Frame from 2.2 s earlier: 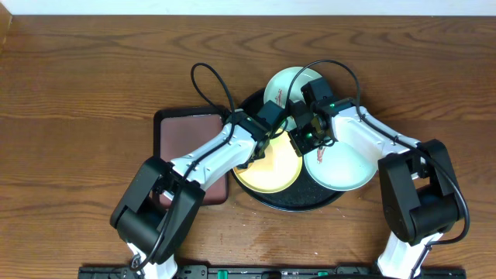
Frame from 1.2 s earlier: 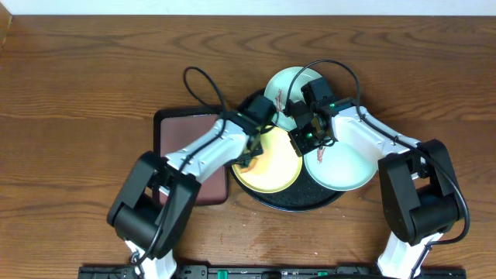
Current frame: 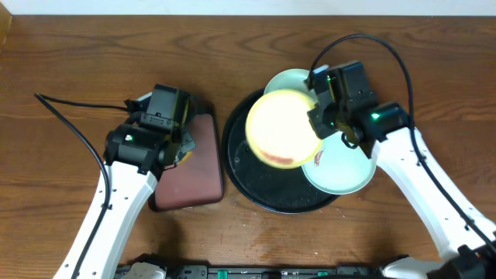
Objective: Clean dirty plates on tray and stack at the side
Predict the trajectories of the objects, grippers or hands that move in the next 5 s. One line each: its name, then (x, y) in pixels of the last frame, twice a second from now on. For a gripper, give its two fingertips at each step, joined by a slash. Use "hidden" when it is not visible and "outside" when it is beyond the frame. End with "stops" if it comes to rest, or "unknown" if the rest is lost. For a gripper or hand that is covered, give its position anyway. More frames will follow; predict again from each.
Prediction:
yellow plate: (284, 129) (298, 93) (284, 102) (284, 103) (286, 102) (293, 102) (289, 98) (359, 73) (389, 87) (391, 93) (391, 93)
orange sponge: (180, 153) (168, 168) (168, 168) (168, 168) (168, 168) (169, 168) (169, 167) (170, 166) stops
robot's left gripper: (167, 142)/(168, 141) (155, 159)/(157, 158) (155, 158)/(157, 157) (155, 158)/(157, 158) (155, 158)/(157, 157) (155, 158)/(157, 157) (156, 157)/(157, 156) (156, 155)/(157, 154) (156, 155)/(157, 154) (156, 153)/(158, 152) (161, 152)/(162, 151)
robot's right gripper: (317, 111)/(317, 111) (334, 81)/(334, 81) (314, 85)/(314, 85) (295, 83)/(295, 83) (298, 82)/(298, 82) (315, 85)/(315, 85) (317, 79)/(317, 79) (409, 78)/(409, 78) (421, 101)/(421, 101) (401, 89)/(412, 100) (327, 97)/(344, 100)

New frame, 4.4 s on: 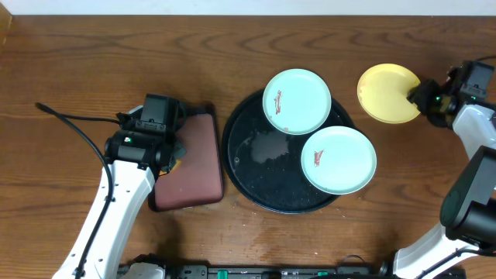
pale green plate: (297, 102) (297, 102) (297, 102) (290, 108) (272, 124) (263, 137) (266, 145) stops
orange sponge: (171, 163) (172, 163) (174, 164) (180, 163) (194, 160) (216, 155) (253, 146) (259, 142) (256, 140) (259, 142) (255, 150)
robot's left gripper: (156, 153)/(158, 152) (160, 152)/(162, 151) (161, 151)/(162, 151) (164, 154)/(165, 153) (181, 147)/(183, 146) (205, 144)/(206, 144) (247, 137)/(248, 136) (267, 143)/(268, 142) (235, 148)/(236, 148) (253, 126)/(254, 126) (247, 142)/(248, 142)
robot's right gripper: (410, 92)/(424, 105) (334, 95)/(350, 99) (324, 95)/(339, 97) (323, 100)/(327, 101) (299, 115)/(299, 115) (297, 136)/(297, 136) stops

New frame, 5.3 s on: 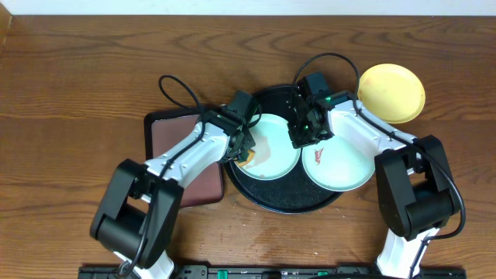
pale green plate: (267, 147) (267, 147) (267, 147) (267, 148) (268, 140) (275, 117) (289, 97) (305, 85) (321, 72) (343, 55) (406, 77)
orange sponge: (244, 156) (254, 139) (267, 147) (247, 146) (212, 148) (178, 158) (179, 168) stops
robot's left gripper: (233, 148)/(234, 147) (245, 128)/(246, 127) (260, 139)/(261, 139) (235, 154)/(236, 154) (196, 134)/(197, 133) (162, 154)/(164, 153) (169, 158)/(170, 158) stops
robot's right gripper: (297, 140)/(297, 140) (297, 140)/(297, 140) (297, 139)/(297, 139) (297, 140)/(297, 140) (296, 138)/(296, 138) (311, 98)/(311, 98) (309, 64)/(309, 64) (309, 44)/(309, 44) (330, 49)/(330, 49) (384, 58)/(384, 58) (438, 95)/(438, 95)

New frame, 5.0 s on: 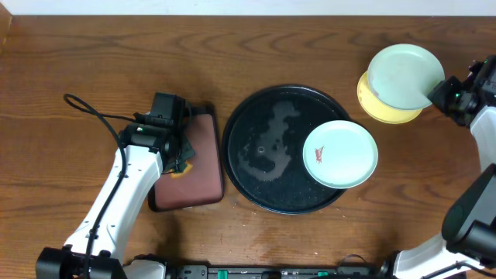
pale green plate: (406, 77) (393, 92) stops
pale green plate: (340, 154) (340, 154) (340, 154) (340, 154) (340, 154) (329, 146) (298, 141) (288, 142) (284, 144) stops
orange sponge: (181, 167) (181, 164) (181, 164) (181, 164) (182, 164) (182, 162) (184, 160) (217, 151) (257, 140) (222, 150) (192, 156)
robot's left gripper: (170, 156)/(171, 155) (171, 153)/(172, 152) (171, 153)/(172, 152) (171, 152)/(172, 152) (171, 151)/(172, 151) (171, 150)/(172, 150) (173, 149)/(174, 148) (209, 134)/(211, 134) (248, 136)/(249, 136) (180, 137)/(181, 136) (184, 150)/(186, 149)
robot's right gripper: (438, 95)/(438, 95) (412, 104)/(424, 117) (385, 120)/(401, 131) (364, 150)/(386, 159) (364, 156)/(375, 159) (363, 153)/(363, 153) (327, 143)/(327, 143) (317, 144)/(317, 144) stops

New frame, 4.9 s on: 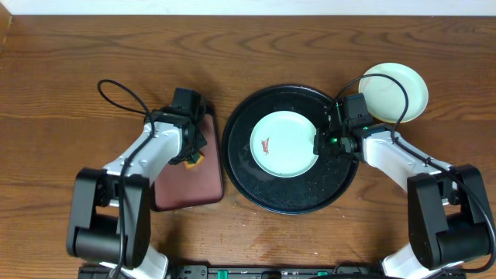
orange sponge: (193, 158) (190, 150) (185, 145) (183, 146) (201, 149) (247, 120) (283, 145) (271, 152) (267, 148) (274, 147) (272, 146)
robot's left gripper: (184, 149)/(185, 149) (182, 146)/(183, 146) (176, 135)/(177, 134) (166, 124)/(168, 123) (186, 139)/(187, 138) (243, 117)/(245, 116) (292, 142)/(293, 142) (256, 143)/(257, 142) (263, 117)/(264, 117) (289, 138)/(290, 137) (260, 138)/(261, 137)

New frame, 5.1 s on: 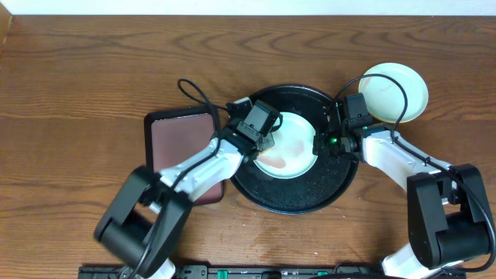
pale green plate: (284, 145) (284, 145) (284, 145) (284, 145) (284, 145) (284, 145) (282, 145) (281, 151) (291, 130) (298, 92) (301, 61)
orange sponge: (264, 145) (287, 146) (298, 162) (285, 150) (284, 146) (280, 151) (261, 153) (224, 128) (180, 153) (171, 165) (171, 168)
robot's left gripper: (255, 134)/(256, 133) (283, 133)/(285, 133) (290, 151)/(292, 151) (257, 124)/(258, 124) (261, 113)/(262, 113) (274, 147)/(275, 146) (251, 143)/(252, 143) (221, 115)/(223, 115) (156, 149)/(158, 149) (162, 157)/(164, 156) (161, 158)/(162, 157)
robot's right gripper: (315, 145)/(315, 145) (315, 145)/(315, 145) (315, 145)/(315, 145) (315, 145)/(315, 145) (315, 145)/(315, 145) (315, 145)/(315, 145) (314, 145)/(314, 145) (312, 147)/(312, 147) (322, 122)/(322, 122) (320, 71)/(320, 71) (319, 42)/(319, 42)

